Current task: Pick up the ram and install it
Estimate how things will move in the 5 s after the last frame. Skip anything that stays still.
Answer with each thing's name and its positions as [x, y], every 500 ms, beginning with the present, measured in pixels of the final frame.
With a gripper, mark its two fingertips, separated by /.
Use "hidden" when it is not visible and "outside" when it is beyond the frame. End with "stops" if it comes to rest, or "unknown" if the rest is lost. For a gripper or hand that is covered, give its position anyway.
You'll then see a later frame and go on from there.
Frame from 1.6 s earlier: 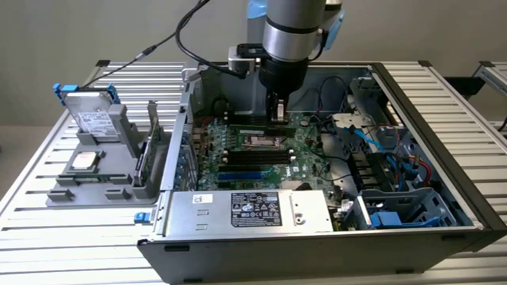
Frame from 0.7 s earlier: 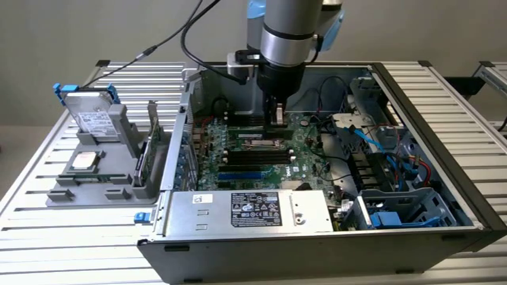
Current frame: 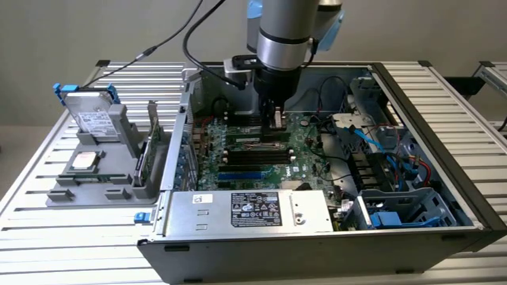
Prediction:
green RAM stick: [260, 138] [258, 141] [257, 143] [258, 145] [258, 146] [259, 148] [259, 149] stops
gripper: [265, 138]/[265, 139] [263, 141]/[263, 142] [263, 144]/[263, 145] [263, 145]/[263, 146] [264, 147]/[265, 148] [266, 148]/[266, 149] [266, 149]/[266, 150] stops

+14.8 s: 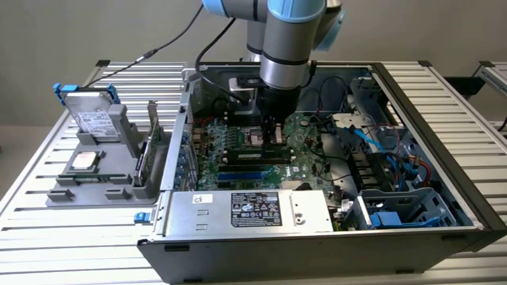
gripper: [266, 155]/[266, 156] [266, 154]/[266, 156] [265, 151]/[267, 159] [264, 147]/[267, 158] [264, 142]/[267, 153] [264, 141]/[267, 152] [264, 143]/[266, 151] [265, 146]/[265, 147] stops

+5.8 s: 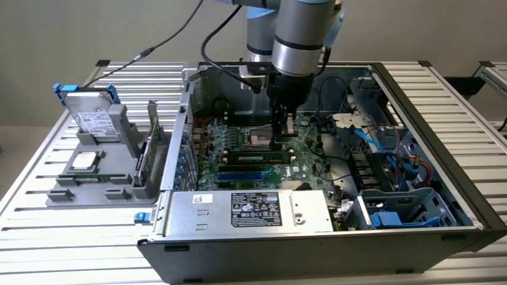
gripper: [275, 148]/[275, 148] [275, 149]/[275, 150] [275, 152]/[275, 152] [275, 153]/[275, 153] [275, 152]/[275, 152] [270, 150]/[270, 150] [265, 150]/[265, 150] [260, 149]/[260, 149] [254, 149]/[254, 149] stops

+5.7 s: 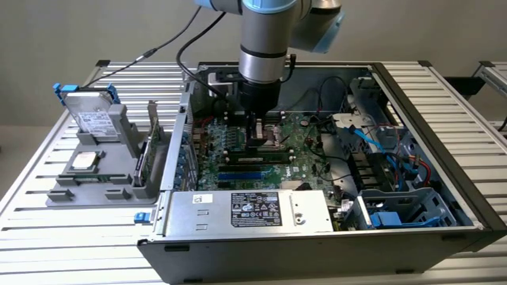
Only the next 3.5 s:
gripper: [250, 152]/[250, 152] [250, 152]/[250, 152] [251, 149]/[251, 149] [255, 146]/[255, 146] [259, 146]/[259, 146] stops

